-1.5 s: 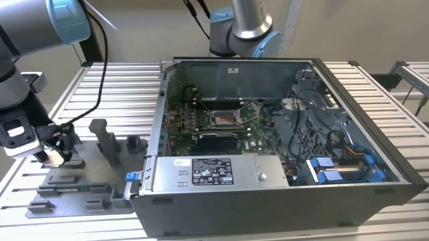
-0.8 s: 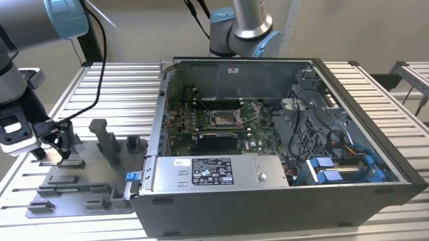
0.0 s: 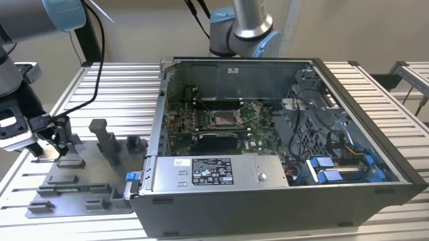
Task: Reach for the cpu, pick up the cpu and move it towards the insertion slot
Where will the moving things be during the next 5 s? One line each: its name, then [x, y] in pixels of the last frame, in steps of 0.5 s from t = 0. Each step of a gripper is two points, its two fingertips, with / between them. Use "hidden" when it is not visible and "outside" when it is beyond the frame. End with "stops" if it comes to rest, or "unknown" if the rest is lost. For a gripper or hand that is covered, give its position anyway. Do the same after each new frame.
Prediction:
square silver CPU chip: [48, 153] [46, 151] [44, 149] [42, 146] [41, 144] [39, 142] [37, 140] [35, 137] [33, 135] [30, 132] [28, 130]
black two-finger gripper: [37, 154]/[63, 153] [35, 152]/[61, 150] [34, 149]/[60, 148] [32, 147]/[58, 146] [30, 145]/[57, 143] [27, 143]/[55, 141] [25, 140]/[53, 139] [23, 138]/[51, 136] [21, 135]/[49, 134] [18, 133]/[47, 131] [16, 130]/[45, 128]

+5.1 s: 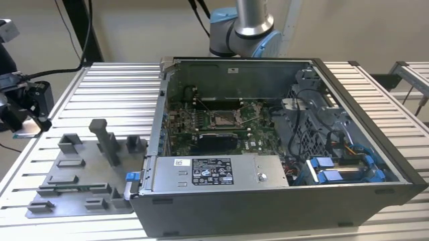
square silver CPU chip: [27, 129] [25, 126] [23, 123] [21, 121] [19, 118] [17, 115] [15, 112] [13, 109] [16, 108] [19, 108] [23, 107]
black two-finger gripper: [15, 129]/[45, 128] [13, 126]/[43, 125] [11, 123]/[41, 122] [8, 120]/[39, 119] [6, 117]/[37, 116] [4, 114]/[35, 113] [2, 111]/[33, 111] [0, 108]/[31, 108] [3, 107]/[34, 107] [6, 107]/[38, 107] [10, 107]/[42, 107]

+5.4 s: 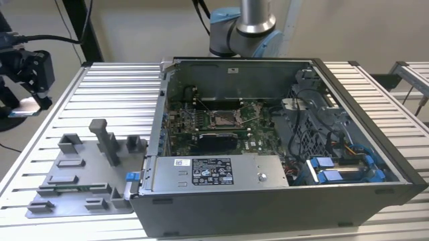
square silver CPU chip: [26, 107] [38, 106] [51, 106] [63, 105] [74, 105] [88, 105] [98, 104] [107, 104] [116, 104] [125, 103] [136, 103]
black two-finger gripper: [13, 106]/[45, 106] [25, 106]/[56, 106] [37, 106]/[68, 106] [50, 106]/[81, 105] [60, 106]/[90, 105] [74, 105]/[104, 105] [84, 105]/[114, 104] [94, 105]/[122, 104] [103, 105]/[131, 104] [112, 105]/[140, 104] [122, 104]/[151, 104]

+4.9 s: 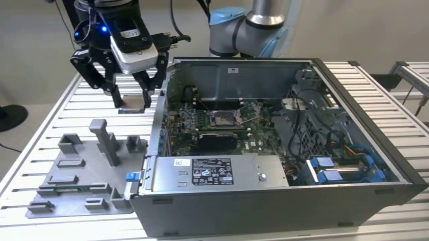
square silver CPU chip: [133, 103] [145, 103] [153, 102] [162, 102] [169, 102] [179, 101] [189, 101] [199, 101] [208, 101] [216, 101] [224, 100]
black two-finger gripper: [119, 104]/[147, 104] [131, 104]/[159, 104] [139, 104]/[167, 104] [147, 104]/[176, 104] [155, 104]/[184, 103] [164, 104]/[193, 103] [174, 104]/[203, 103] [185, 103]/[214, 103] [193, 103]/[222, 102] [202, 103]/[230, 102] [210, 103]/[238, 102]

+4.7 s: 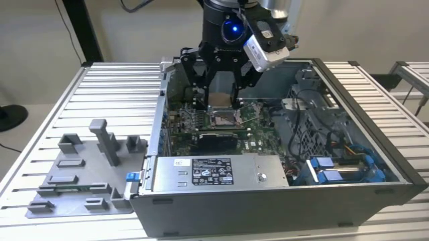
square silver CPU chip: [220, 100] [227, 100] [234, 100] [238, 100] [238, 100] [238, 99] [239, 97] [239, 94] stops
black two-finger gripper: [206, 103]/[233, 102] [213, 103]/[241, 102] [220, 103]/[248, 102] [225, 102]/[252, 102] [225, 102]/[252, 102] [225, 101]/[252, 101] [226, 99]/[252, 98] [226, 96]/[252, 96] [227, 95]/[253, 95] stops

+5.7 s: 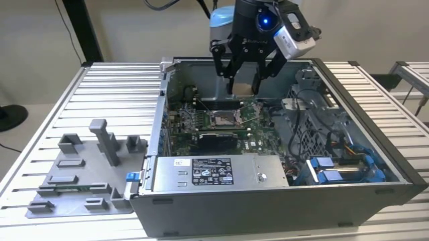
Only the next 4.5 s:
square silver CPU chip: [243, 90] [243, 90] [244, 89] [245, 87] [245, 86] [246, 85] [247, 85] [247, 83] stops
black two-finger gripper: [230, 92]/[255, 92] [231, 92]/[256, 92] [232, 91]/[256, 91] [232, 89]/[257, 89] [233, 88]/[258, 88] [234, 87]/[258, 87] [234, 86]/[259, 87] [235, 84]/[259, 85] stops

